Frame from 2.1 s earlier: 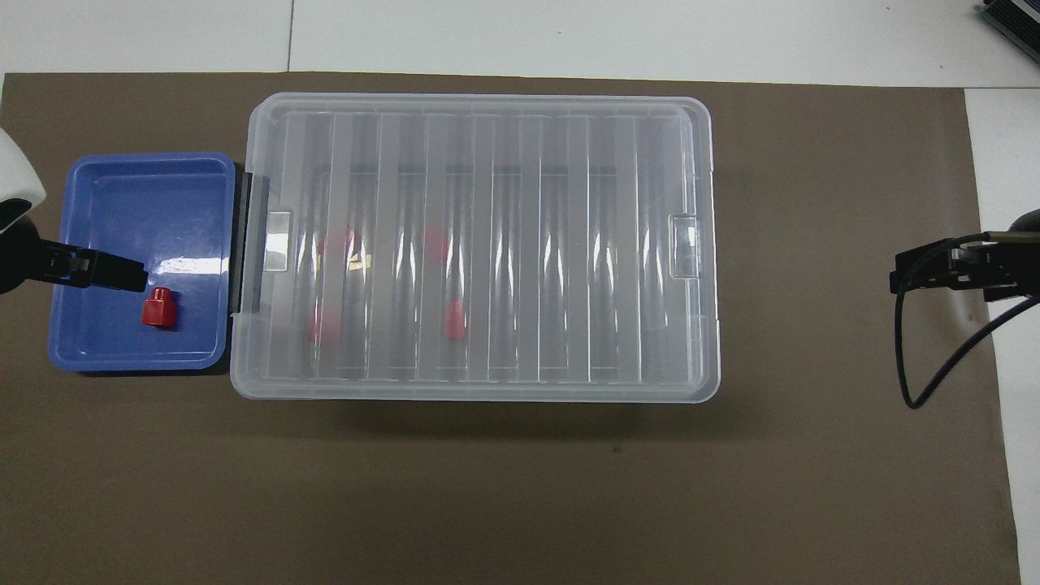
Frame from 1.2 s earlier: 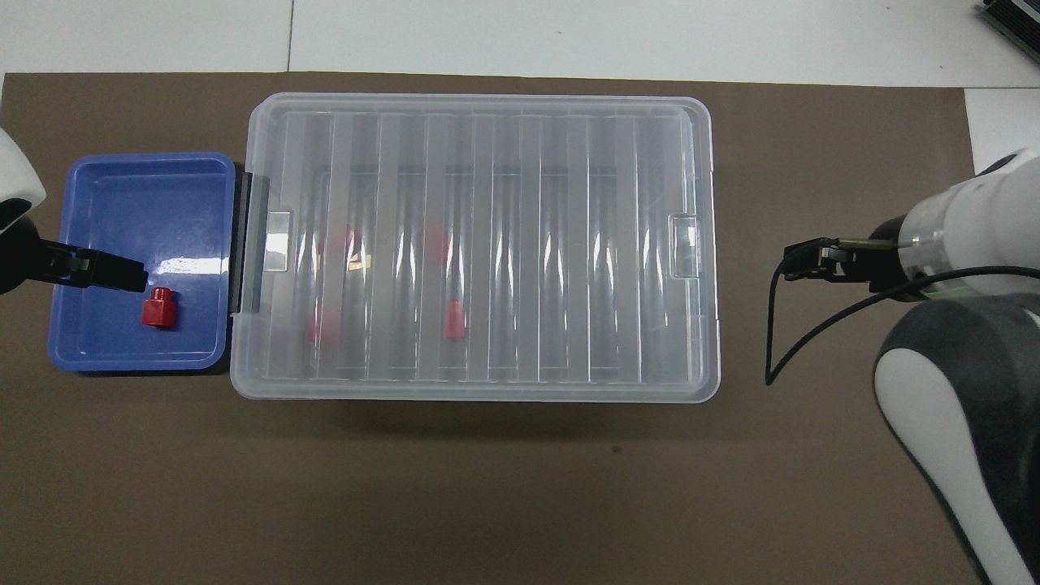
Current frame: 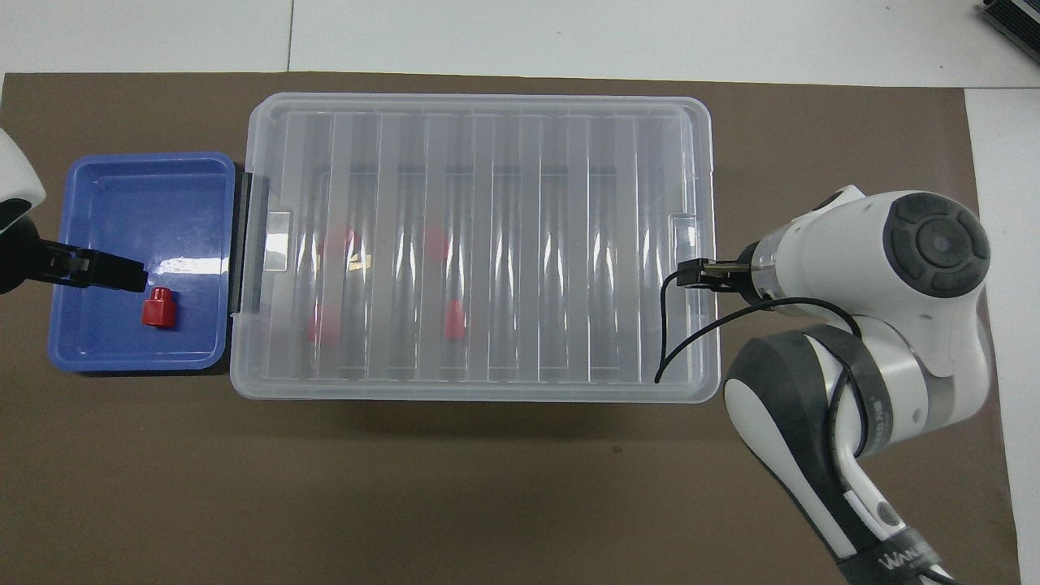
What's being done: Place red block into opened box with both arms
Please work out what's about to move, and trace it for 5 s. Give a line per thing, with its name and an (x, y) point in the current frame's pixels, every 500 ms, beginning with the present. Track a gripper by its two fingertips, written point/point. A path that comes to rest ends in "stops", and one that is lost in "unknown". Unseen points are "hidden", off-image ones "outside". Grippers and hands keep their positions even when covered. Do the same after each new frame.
clear plastic box lid: (478, 247) (500, 245) (551, 245) (598, 245) (642, 247) (664, 248) stops
robot's left gripper: (135, 278)/(49, 268) (135, 278)/(49, 268) (135, 278)/(49, 268) (135, 278)/(49, 268) (135, 278)/(49, 268) (135, 278)/(49, 268) (131, 278)/(44, 269) (86, 270)/(4, 268) (141, 280)/(76, 282) (172, 299)/(113, 304) (175, 306)/(128, 310)
robot's right gripper: (758, 285)/(693, 279) (788, 282)/(725, 273) (830, 277)/(767, 272) (887, 272)/(822, 272) (925, 273)/(860, 275) (950, 274)/(884, 277) (974, 257)/(901, 255) (957, 248)/(876, 235) (1012, 232)/(921, 219) stops

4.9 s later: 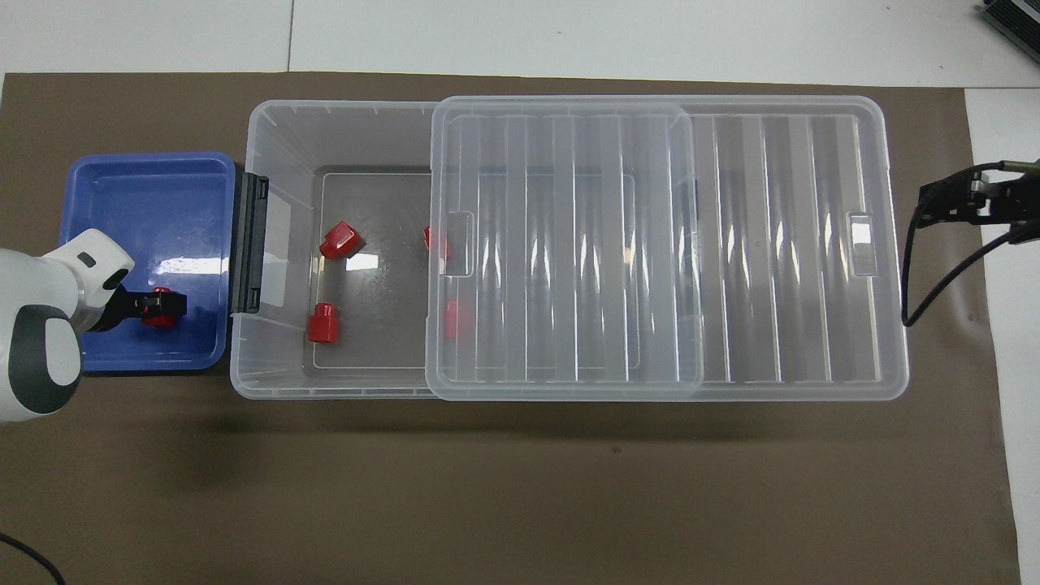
red block: (159, 307) (155, 308) (105, 282) (196, 231) (343, 246) (395, 288) stops
robot's left gripper: (178, 305)/(121, 309) (166, 308)/(144, 310) (118, 281)/(93, 285) (181, 223)/(158, 239) (356, 230)/(334, 242) (400, 280)/(380, 287) (396, 282)/(374, 290) (405, 275)/(352, 296) (360, 243)/(300, 268) (177, 249)/(93, 257) (46, 291)/outside
robot's right gripper: (1012, 232)/(922, 217) (1008, 232)/(920, 218) (1014, 236)/(925, 220) (1016, 241)/(927, 225) (1012, 244)/(923, 229) (975, 265)/(889, 252) (949, 268)/(863, 256) (952, 262)/(869, 248) (930, 242)/(913, 238) (949, 233)/(948, 233) (927, 240)/(927, 240)

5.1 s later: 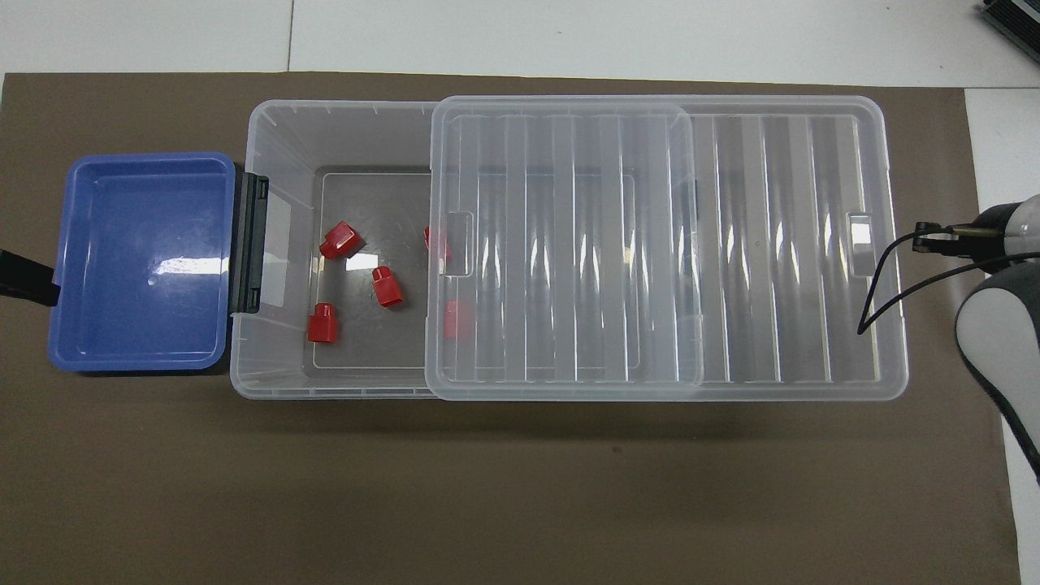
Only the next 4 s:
clear plastic box lid: (661, 247) (648, 247) (570, 247) (518, 247) (483, 247) stops
robot's left gripper: (45, 295)/outside (55, 311)/outside (59, 312)/outside (86, 310)/outside (70, 311)/outside stops
robot's right gripper: (919, 243)/(918, 243) (880, 251)/(880, 251) (805, 252)/(805, 252) (753, 259)/(752, 259) (717, 268)/(716, 268) (745, 266)/(744, 266) (857, 262)/(829, 258) (977, 242)/(901, 226) (998, 261)/(911, 247)

